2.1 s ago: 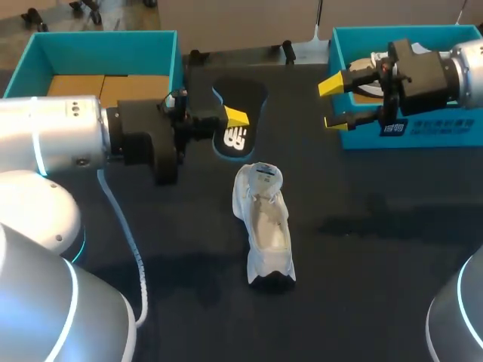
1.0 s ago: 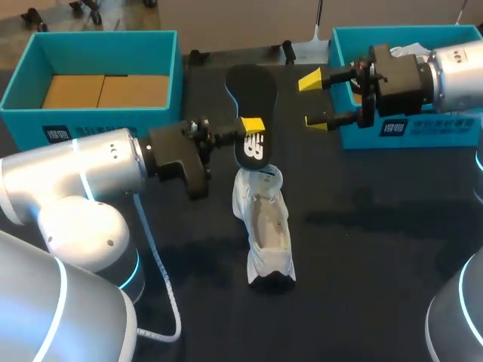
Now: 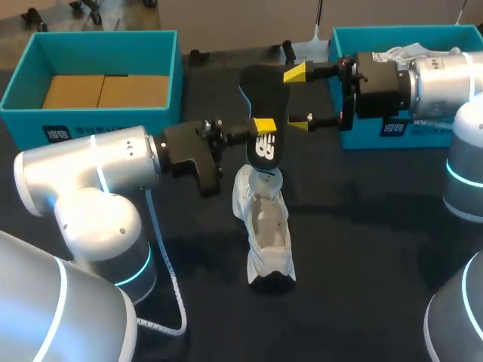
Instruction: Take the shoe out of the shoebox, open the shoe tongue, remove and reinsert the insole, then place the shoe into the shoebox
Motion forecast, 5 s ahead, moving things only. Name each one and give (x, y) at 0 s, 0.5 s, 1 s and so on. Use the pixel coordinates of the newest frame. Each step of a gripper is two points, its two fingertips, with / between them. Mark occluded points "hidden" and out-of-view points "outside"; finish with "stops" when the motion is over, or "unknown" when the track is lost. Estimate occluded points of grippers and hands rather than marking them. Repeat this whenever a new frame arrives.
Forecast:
black insole with white logo: (265, 115) (265, 115) (265, 115) (265, 114) (265, 113) (266, 112) (271, 126) (275, 143) (278, 157) stops
robot's left gripper: (274, 126)/(274, 127) (275, 126)/(275, 127) (275, 126)/(275, 127) (275, 126)/(275, 127) (275, 126)/(275, 127) (276, 122)/(273, 129) (249, 121)/(240, 145) (222, 114)/(212, 139) (216, 84)/(198, 115) (234, 63)/(209, 94) (267, 53)/(226, 81)
robot's right gripper: (284, 81)/(288, 117) (276, 86)/(281, 115) (272, 94)/(276, 112) (270, 100)/(272, 109) (271, 101)/(271, 106) (271, 103)/(271, 105) (278, 121)/(278, 123) (281, 141)/(281, 142) (284, 149)/(284, 150) stops

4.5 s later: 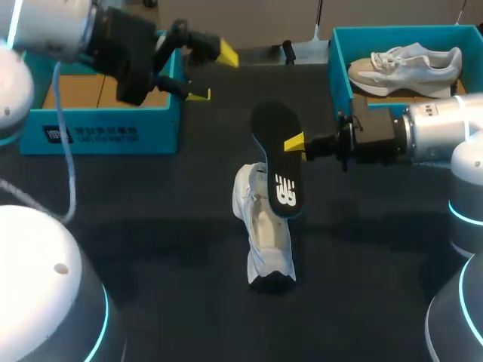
robot's left gripper: (234, 63)/(209, 94) (267, 53)/(226, 81) (295, 53)/(245, 77) (307, 64)/(253, 72) (313, 64)/(260, 70) (282, 82)/(230, 97) (260, 70)/(215, 102) (243, 72)/(207, 109) (233, 81)/(206, 119) (223, 81)/(211, 123) (227, 95)/(222, 137)

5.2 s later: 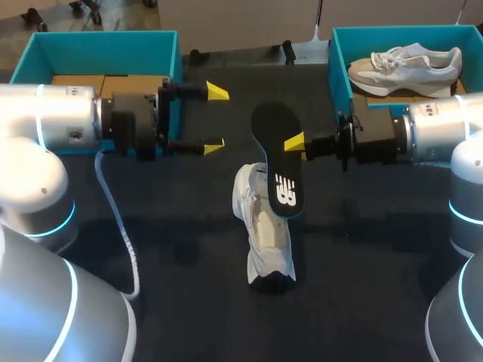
black insole with white logo: (278, 158) (277, 157) (275, 157) (275, 157) (275, 157) (275, 157) (275, 158) (271, 158) (259, 161) (241, 165) (245, 175)
robot's left gripper: (228, 98)/(223, 140) (236, 110)/(235, 149) (250, 113)/(248, 149) (261, 124)/(259, 148) (270, 129)/(268, 143) (274, 130)/(273, 143) (277, 136)/(277, 139) (277, 135)/(276, 137) (263, 138)/(262, 140) (246, 142)/(246, 144) (255, 152)/(254, 156)
robot's right gripper: (285, 149)/(285, 150) (283, 149)/(283, 150) (281, 149)/(281, 150) (281, 149)/(281, 150) (281, 149)/(281, 150) (281, 149)/(281, 150) (281, 149)/(281, 150) (284, 147)/(285, 158) (307, 145)/(309, 163) (312, 164)/(314, 166) (319, 178)/(320, 165)

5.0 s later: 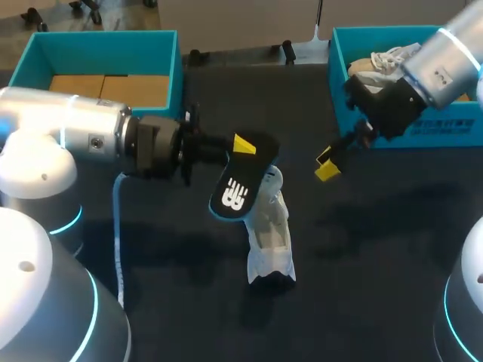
black insole with white logo: (245, 175) (240, 178) (245, 217) (240, 235) (244, 246) (245, 245) (246, 245) (247, 244) (252, 242) (257, 240) (262, 240)
robot's left gripper: (255, 152)/(254, 156) (251, 155)/(250, 158) (256, 199)/(255, 202) (249, 213)/(248, 216) (251, 231)/(251, 234) (254, 231)/(254, 234) (254, 234)/(254, 237) (255, 236)/(255, 239) (259, 234)/(259, 237) (265, 235)/(265, 238) (270, 235)/(270, 238)
robot's right gripper: (319, 178)/(320, 165) (324, 184)/(325, 164) (326, 218)/(323, 189) (321, 231)/(319, 200) (312, 253)/(304, 219) (301, 254)/(294, 220) (304, 261)/(300, 224) (304, 260)/(302, 223) stops

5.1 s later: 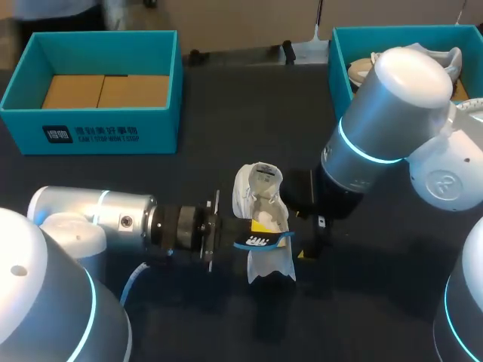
black insole with white logo: (263, 241) (264, 240) (270, 239) (272, 241) (272, 241) (272, 238) (271, 237) (272, 237) (274, 238) (277, 239) (272, 229)

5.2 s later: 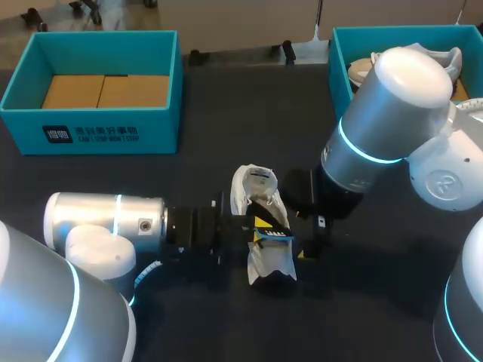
robot's left gripper: (270, 228)/(270, 231) (273, 223)/(272, 238) (277, 234)/(277, 237) (270, 228)/(270, 231) (276, 224)/(275, 235) (279, 233)/(279, 236) (277, 227)/(277, 229) (282, 228)/(281, 232) (275, 228)/(274, 231) (279, 219)/(278, 236) (276, 235)/(275, 238)

